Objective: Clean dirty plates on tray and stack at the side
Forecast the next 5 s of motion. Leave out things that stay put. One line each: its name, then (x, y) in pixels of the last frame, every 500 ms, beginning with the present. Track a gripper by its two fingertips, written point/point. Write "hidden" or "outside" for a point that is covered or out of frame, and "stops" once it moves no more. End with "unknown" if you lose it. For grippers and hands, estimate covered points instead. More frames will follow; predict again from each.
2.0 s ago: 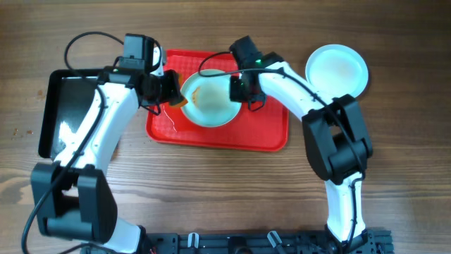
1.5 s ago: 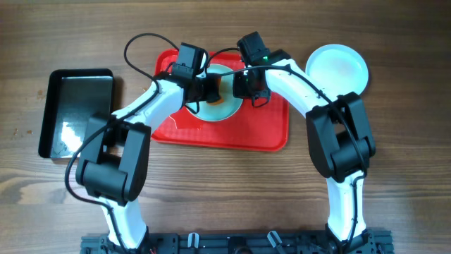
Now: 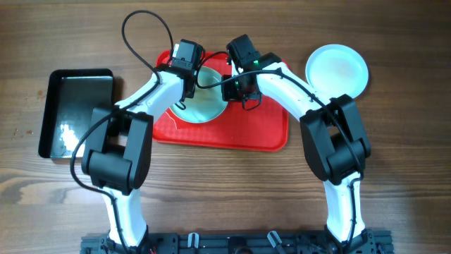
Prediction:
pale green dirty plate: (198, 95) (198, 97) (197, 99) (232, 84) (247, 95) (249, 96) (255, 101) (252, 101) (239, 100) (229, 92) (237, 54)
robot's left gripper: (173, 85)/(173, 85) (200, 94)/(200, 94) (164, 93)/(165, 93) (172, 93)/(172, 93) stops
robot's right gripper: (229, 96)/(230, 96) (233, 96)/(233, 96) (228, 98)/(228, 98) (264, 52)/(264, 51) (269, 68)/(301, 71) (258, 105)/(276, 112) (259, 103)/(278, 110) (273, 119)/(286, 126) (259, 112)/(284, 129) (252, 96)/(253, 96) (269, 33)/(269, 33)

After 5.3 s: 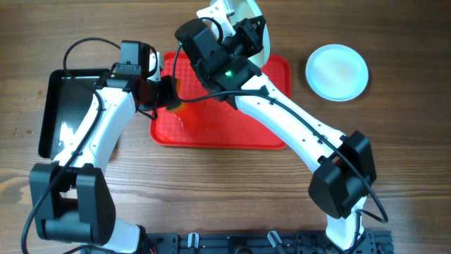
pale green dirty plate: (242, 33) (287, 45) (336, 64) (337, 72) stops
orange and green sponge: (174, 95) (174, 95) (174, 94) (170, 91) (105, 109) (77, 120) (70, 124) stops
robot's left gripper: (173, 95)/(173, 95) (173, 95)/(173, 95) (173, 93)/(174, 93) (173, 90)/(173, 90) (90, 100)/(90, 100) (75, 117)/(84, 108) (52, 83)/(79, 59) stops
robot's right gripper: (263, 18)/(263, 18) (286, 59)/(286, 59) (367, 78)/(367, 78) (279, 68)/(303, 77) (234, 91)/(265, 92) (235, 94)/(265, 94) (241, 118)/(280, 108) (238, 125)/(278, 112) (270, 94)/(311, 83) (306, 129)/(342, 120) (317, 129)/(354, 123)

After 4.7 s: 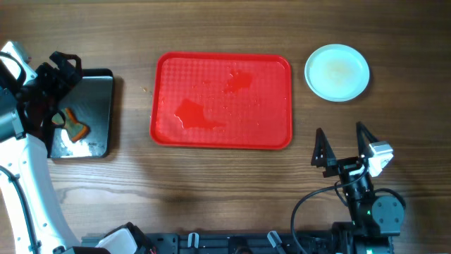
robot's left gripper: (52, 83)/(80, 59) (52, 83)/(80, 59) (52, 83)/(80, 59) (64, 97)/(91, 73) (119, 143)/(150, 135) (130, 137)/(163, 139) (130, 137)/(164, 140) (122, 133)/(160, 137) (113, 134)/(153, 136) stops

